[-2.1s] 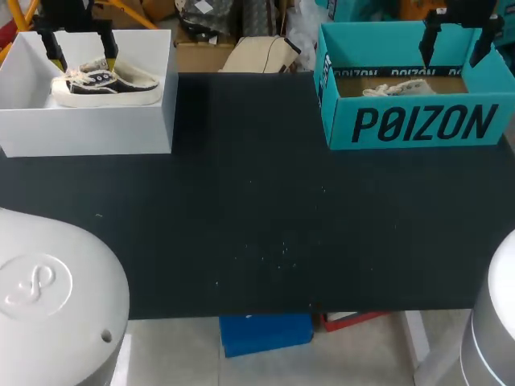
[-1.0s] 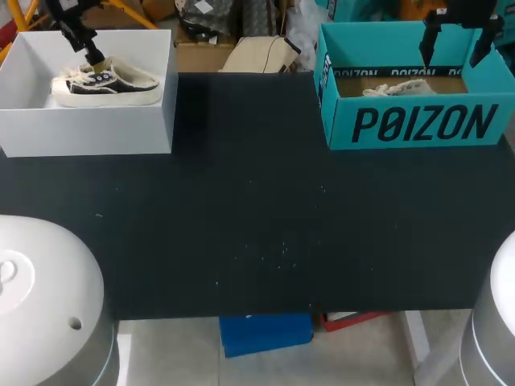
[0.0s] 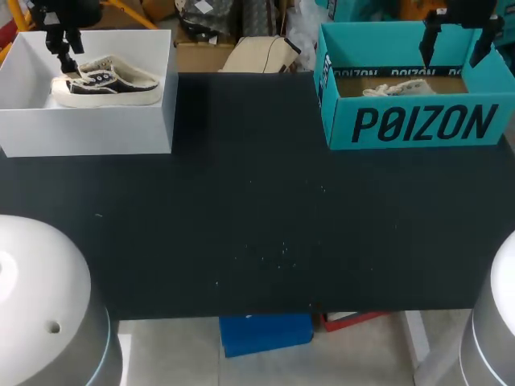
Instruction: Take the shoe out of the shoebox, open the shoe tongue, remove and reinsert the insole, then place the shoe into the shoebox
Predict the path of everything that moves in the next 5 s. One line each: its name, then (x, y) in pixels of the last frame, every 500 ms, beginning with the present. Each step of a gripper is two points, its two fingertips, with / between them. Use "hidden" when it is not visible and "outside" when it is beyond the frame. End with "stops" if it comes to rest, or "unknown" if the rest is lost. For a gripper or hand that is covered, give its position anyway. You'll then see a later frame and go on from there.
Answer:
black and white canvas sneaker: (107, 84) (107, 84) (107, 84) (107, 84) (107, 85) (106, 79) (105, 57) (136, 43) (183, 76) (214, 134) (233, 170)
robot's left gripper: (80, 55)/(78, 78) (86, 61)/(85, 78) (96, 69)/(95, 83) (109, 86)/(108, 94) (110, 94)/(109, 101) (111, 89)/(111, 89) (107, 61)/(107, 62) (142, 42)/(142, 43) (202, 77)/(202, 78) (230, 150)/(230, 151) (250, 180)/(250, 181)

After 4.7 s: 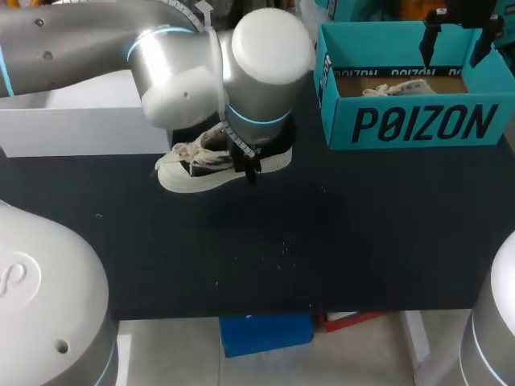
black and white canvas sneaker: (224, 158) (240, 179) (240, 184) (240, 189) (241, 194) stops
robot's left gripper: (239, 166)/(240, 167) (252, 186)/(252, 187) (251, 201)/(251, 202) (250, 202)/(250, 206) (259, 186)/(259, 217) (250, 163)/(249, 198) (238, 161)/(233, 194) (238, 162)/(232, 196) (224, 159)/(221, 198) (191, 145)/(188, 184) (190, 145)/(188, 184)
robot's right gripper: (427, 66)/(468, 66) (427, 66)/(468, 66) (427, 66)/(468, 66) (427, 66)/(468, 66) (427, 66)/(468, 66) (427, 66)/(468, 66) (427, 66)/(468, 66) (427, 66)/(468, 66) (427, 66)/(468, 66) (427, 66)/(468, 66) (421, 88)/(454, 76)

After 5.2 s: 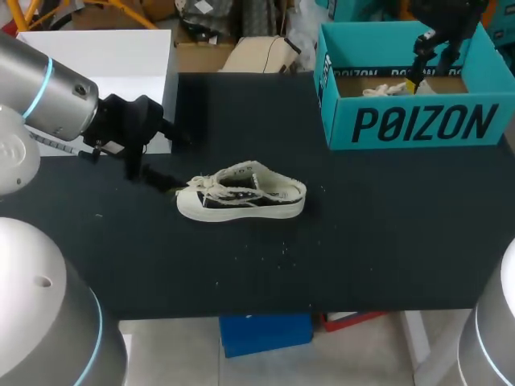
robot's right gripper: (410, 92)/(436, 77) (399, 106)/(407, 80) (402, 119)/(398, 86) (353, 148)/(356, 112) (345, 156)/(349, 120) (326, 176)/(332, 142) (315, 194)/(321, 161) (305, 202)/(308, 170) (292, 206)/(294, 175) (284, 209)/(287, 180) (280, 213)/(282, 185)

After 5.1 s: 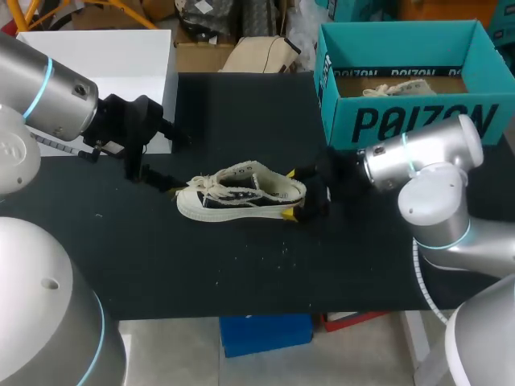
robot's left gripper: (190, 145)/(187, 184) (190, 145)/(187, 184) (187, 145)/(189, 182) (200, 147)/(212, 178) (194, 146)/(214, 172) (186, 152)/(222, 169) (194, 157)/(237, 163) (216, 159)/(257, 170) (222, 166)/(260, 178) (223, 175)/(258, 191) (229, 182)/(246, 191)

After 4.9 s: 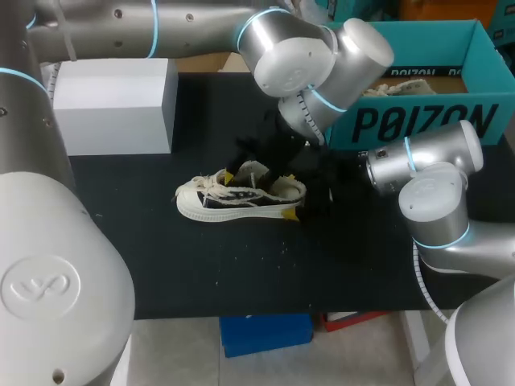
robot's left gripper: (226, 181)/(248, 192) (237, 185)/(238, 185) (240, 174)/(241, 175) (222, 170)/(223, 170) (195, 175)/(204, 178) (165, 169)/(201, 179) (151, 179)/(189, 188) (144, 188)/(181, 195) (156, 174)/(196, 185) (206, 144)/(228, 155) (241, 141)/(241, 141)

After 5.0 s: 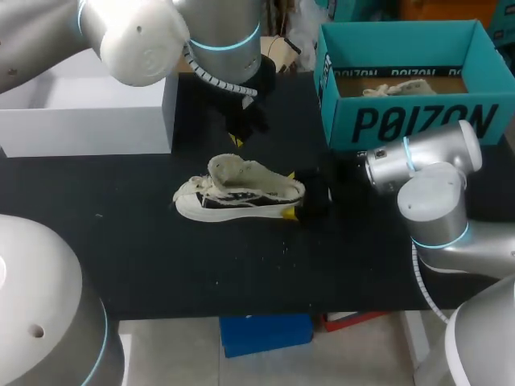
robot's left gripper: (241, 141)/(241, 141) (243, 142)/(243, 142) (248, 154)/(248, 154) (249, 156)/(249, 156) (248, 171)/(248, 171) (251, 174)/(251, 174) (251, 176)/(251, 176) (252, 187)/(252, 187) (255, 200)/(255, 200) (258, 209)/(258, 209) (258, 211)/(258, 211)

